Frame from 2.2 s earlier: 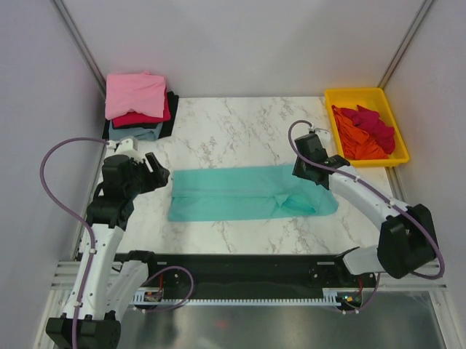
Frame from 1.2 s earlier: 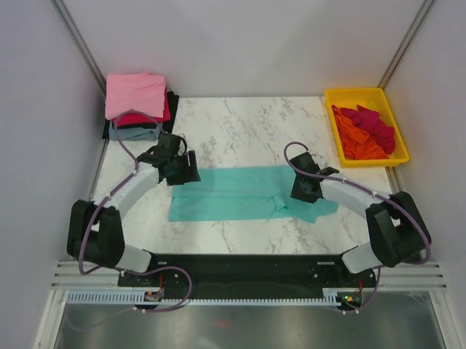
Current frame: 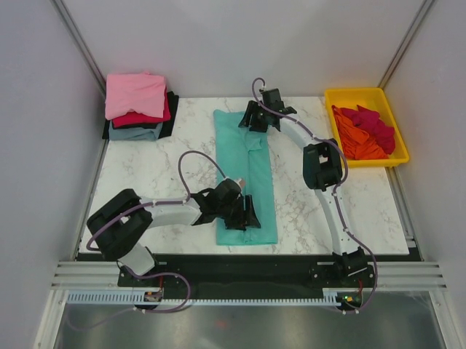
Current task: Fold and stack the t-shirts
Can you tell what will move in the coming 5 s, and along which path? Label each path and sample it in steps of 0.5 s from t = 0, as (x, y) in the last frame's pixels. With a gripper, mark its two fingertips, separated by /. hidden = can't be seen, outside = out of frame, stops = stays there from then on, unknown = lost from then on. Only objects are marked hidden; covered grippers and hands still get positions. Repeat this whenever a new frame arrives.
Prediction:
teal t-shirt: (246, 177) (247, 177) (248, 177) (248, 177) (248, 177) (247, 177) (245, 171) (244, 159) (244, 153) stops
robot's left gripper: (246, 228)/(260, 226) (252, 229)/(268, 230) (212, 219)/(230, 220) (204, 237)/(218, 236) (211, 237)/(224, 235) (220, 239)/(225, 238) (226, 231)/(226, 231) (221, 186)/(221, 186) (221, 163)/(221, 163) (225, 151)/(225, 151) (212, 128)/(226, 124)
robot's right gripper: (241, 127)/(251, 130) (238, 124)/(249, 128) (251, 114)/(267, 120) (278, 228)/(292, 231) (275, 228)/(287, 231) (273, 236)/(277, 237) (278, 233)/(278, 233) (264, 178)/(264, 178) (265, 159)/(265, 159) (264, 152)/(264, 152) (261, 126)/(278, 131)

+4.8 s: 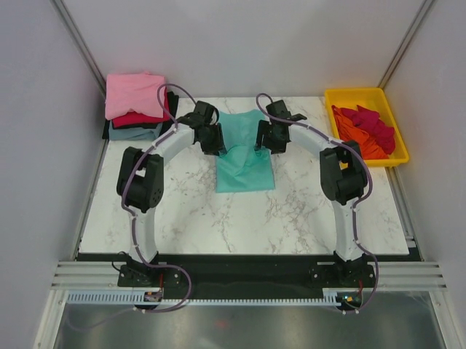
teal t-shirt: (244, 151) (244, 151) (244, 151) (244, 151) (243, 151) (243, 152) (242, 158) (242, 171) (241, 176) (240, 165) (237, 156)
robot's left gripper: (219, 153)/(226, 152) (199, 120)/(215, 115) (198, 193)/(212, 188) (209, 196)/(220, 191) (211, 194)/(220, 190) (217, 190)/(218, 190) (220, 195)/(220, 195) (217, 204)/(217, 204) (212, 184)/(212, 184) (209, 162)/(209, 162) (205, 141)/(205, 140)
robot's right gripper: (257, 149)/(272, 152) (272, 134)/(289, 140) (266, 183)/(280, 187) (268, 187)/(271, 188) (268, 187)/(269, 188) (267, 187)/(268, 188) (274, 195)/(274, 195) (280, 194)/(280, 194) (270, 168)/(270, 168) (263, 148)/(263, 148) (246, 125)/(256, 129)

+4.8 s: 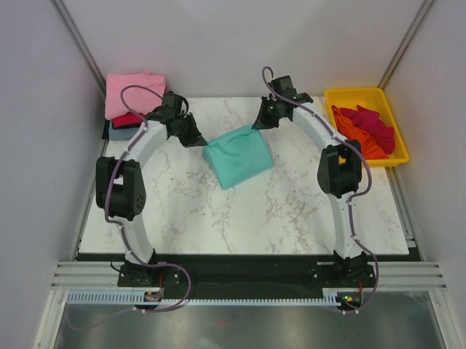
teal t-shirt: (238, 156) (236, 155) (236, 154) (238, 154) (235, 149) (216, 134) (180, 111) (163, 97) (156, 90) (150, 86) (146, 87)
robot's left gripper: (206, 144)/(206, 144) (191, 150)/(208, 140) (191, 163)/(205, 153) (204, 160)/(214, 151) (212, 149)/(212, 149) (201, 116)/(201, 116) (164, 90)/(164, 90) (152, 78)/(152, 78) (143, 71)/(143, 71) (136, 68)/(136, 68) (131, 67)/(131, 67)
robot's right gripper: (254, 128)/(255, 128) (252, 128)/(265, 135) (268, 141)/(283, 147) (270, 190)/(284, 194) (263, 193)/(275, 195) (263, 197)/(276, 198) stops

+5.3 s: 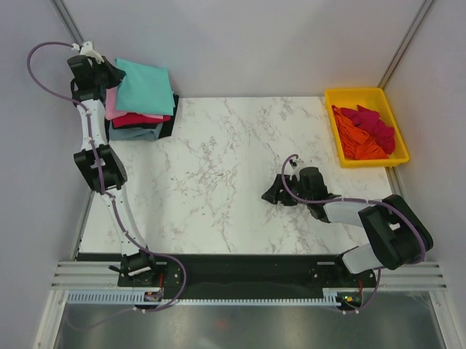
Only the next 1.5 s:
teal t-shirt: (144, 89) (138, 88) (134, 90) (134, 90)
robot's left gripper: (124, 73)/(124, 73) (112, 76)/(112, 76) (94, 86)/(112, 78) (80, 93)/(99, 81)

